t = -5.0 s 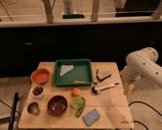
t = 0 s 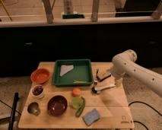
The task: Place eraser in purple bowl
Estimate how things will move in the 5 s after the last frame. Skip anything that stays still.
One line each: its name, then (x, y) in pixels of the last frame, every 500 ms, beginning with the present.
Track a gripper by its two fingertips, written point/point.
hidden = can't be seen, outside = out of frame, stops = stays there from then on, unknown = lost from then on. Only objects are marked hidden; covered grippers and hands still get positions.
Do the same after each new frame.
robot's right gripper: (118, 86)/(108, 72) (116, 84)/(106, 71) (116, 82)/(106, 69) (115, 81)/(105, 69) (114, 81)/(104, 69) (113, 81)/(103, 70) (113, 81)/(102, 70) (112, 82)/(102, 71) (111, 82)/(101, 72) stops

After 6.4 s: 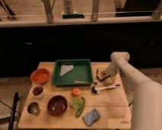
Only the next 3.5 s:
wooden eraser with black felt: (104, 76) (103, 76) (102, 77) (101, 77) (100, 78) (99, 78) (99, 79) (98, 80)
robot's right gripper: (112, 84)/(102, 74) (110, 81)/(103, 75) (106, 80)/(105, 79) (108, 79)/(107, 78) (109, 76)/(108, 75) (106, 76)/(106, 76) (103, 77)/(102, 76) (100, 77)/(99, 77)

